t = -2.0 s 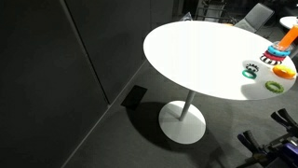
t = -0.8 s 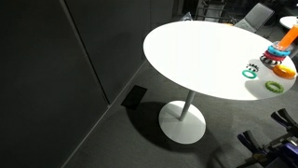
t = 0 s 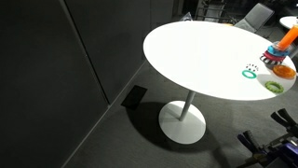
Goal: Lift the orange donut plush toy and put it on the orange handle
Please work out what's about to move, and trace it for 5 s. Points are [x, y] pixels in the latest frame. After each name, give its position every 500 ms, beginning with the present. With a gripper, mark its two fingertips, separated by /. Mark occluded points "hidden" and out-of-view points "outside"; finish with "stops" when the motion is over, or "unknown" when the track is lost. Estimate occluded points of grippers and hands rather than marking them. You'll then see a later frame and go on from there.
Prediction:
orange donut ring toy: [284, 71] [284, 71] [284, 71] [284, 71] [284, 71] [284, 71] [284, 71] [284, 72] [286, 70] [292, 58] [296, 39]
black robot gripper: outside outside outside outside [287, 69]/[296, 72] [282, 70]/[296, 72] [278, 72]/[296, 73] [276, 75]/[295, 75] [278, 73]/[288, 72] [288, 61]/[296, 62] outside

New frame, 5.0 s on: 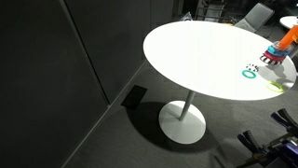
orange donut ring toy: [296, 39] hidden hidden [296, 21] [296, 22] [296, 22] [296, 22] [296, 23] [296, 25] stops

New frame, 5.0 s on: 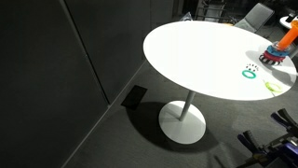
orange donut ring toy: [296, 26] [296, 26] [296, 27] [296, 27] [295, 28] [295, 27] [295, 28] [295, 28] [295, 28] [288, 39] [285, 43]

